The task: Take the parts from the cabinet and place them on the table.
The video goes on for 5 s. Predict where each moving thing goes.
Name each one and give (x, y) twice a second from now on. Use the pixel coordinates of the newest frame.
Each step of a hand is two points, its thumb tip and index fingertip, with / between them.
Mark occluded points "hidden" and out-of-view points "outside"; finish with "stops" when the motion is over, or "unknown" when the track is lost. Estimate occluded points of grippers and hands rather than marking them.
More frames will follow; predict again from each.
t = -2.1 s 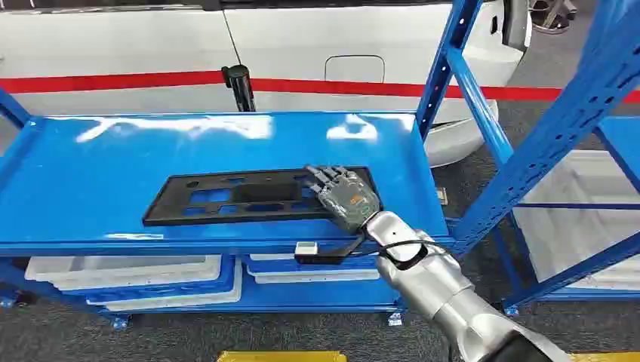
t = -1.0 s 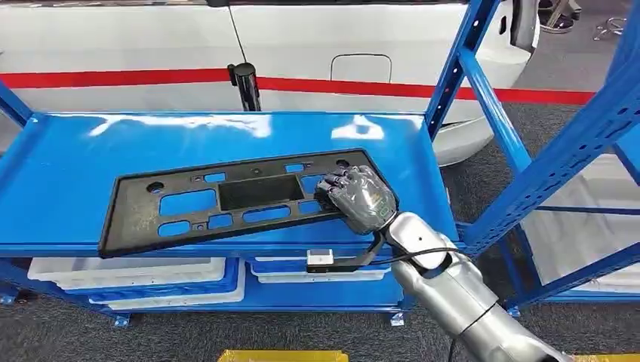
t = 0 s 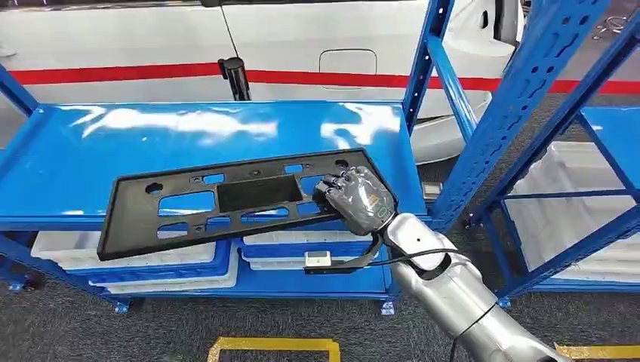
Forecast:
black license plate holder: (243, 199) (246, 197) (247, 183) (249, 177) (252, 179) (253, 180) (250, 184) (254, 191) (248, 196) stops
right robot hand: (320, 200)/(318, 186) (319, 196)/(317, 182) (319, 184)/(317, 169) (320, 179)/(318, 165) (322, 181)/(319, 167) (322, 183)/(319, 169) (319, 185)/(316, 172) (320, 192)/(317, 179) (313, 195)/(310, 182) stops

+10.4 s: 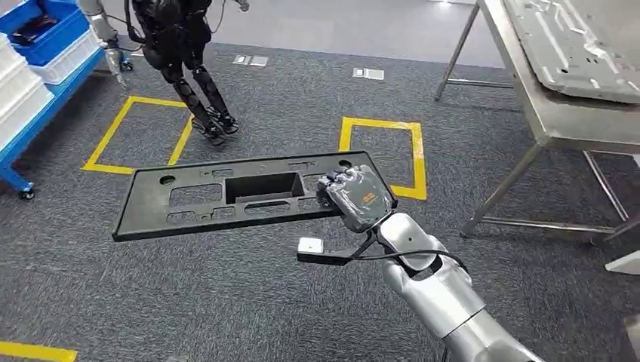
black license plate holder: (253, 192) (253, 196) (254, 200) (246, 196) (252, 198) (291, 174) (334, 162) (409, 143) (427, 141) (434, 148) (442, 154)
right robot hand: (322, 195)/(320, 181) (322, 196)/(320, 183) (323, 198)/(320, 185) (317, 196)/(314, 183) (322, 197)/(319, 183) (351, 177)/(346, 163) (391, 168)/(387, 153) (460, 155)/(458, 140) (476, 158)/(476, 144) (480, 162)/(482, 148) (484, 167)/(487, 152)

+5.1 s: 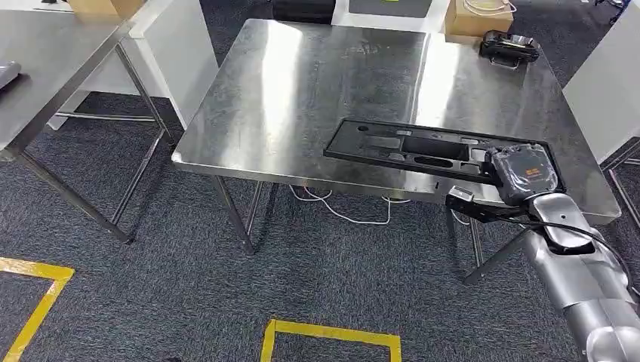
black license plate holder: (443, 155) (441, 157) (439, 159) (437, 161) (433, 166) (431, 168) (432, 169) (438, 172) (446, 175) (450, 170) (452, 141)
right robot hand: (485, 168)/(488, 153) (484, 169)/(487, 154) (482, 170)/(485, 155) (480, 172)/(483, 157) (474, 174)/(476, 161) (471, 175)/(473, 161) (469, 177)/(471, 163) (477, 181)/(479, 167) (489, 187)/(491, 173) (494, 181)/(495, 166) (498, 149)/(499, 134)

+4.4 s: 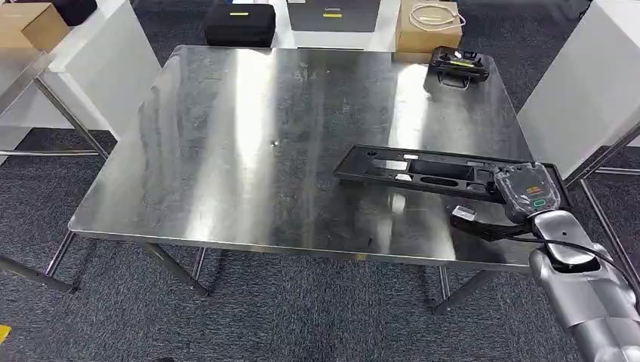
black license plate holder: (448, 176) (458, 146) (425, 133) (396, 155) (399, 168) (395, 162) (391, 156) (390, 144) (393, 124) (401, 105) (409, 89)
right robot hand: (491, 187)/(493, 172) (504, 155)/(505, 140) (475, 134)/(470, 118) (449, 143)/(433, 120) (460, 152)/(450, 127) (487, 151)/(484, 128) (514, 150)/(518, 129) (532, 152)/(541, 132) (537, 156)/(546, 137) (543, 168)/(553, 149) (538, 216)/(552, 197)

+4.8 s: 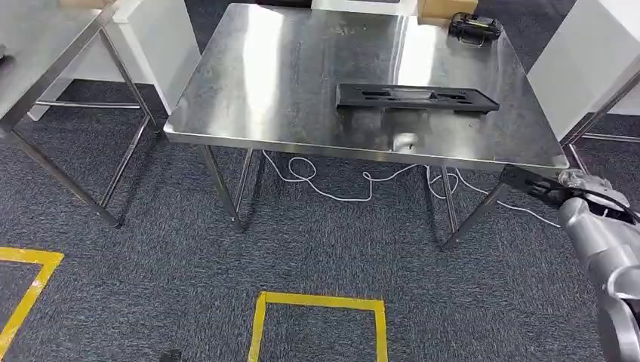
black license plate holder: (414, 98) (402, 76) (419, 71) (412, 58) (406, 39) (403, 21) (396, 15) (390, 1) (391, 0) (394, 0) hidden
right robot hand: (548, 190)/(560, 174) (522, 254)/(540, 232) (503, 332)/(520, 304) outside outside outside outside outside outside outside outside

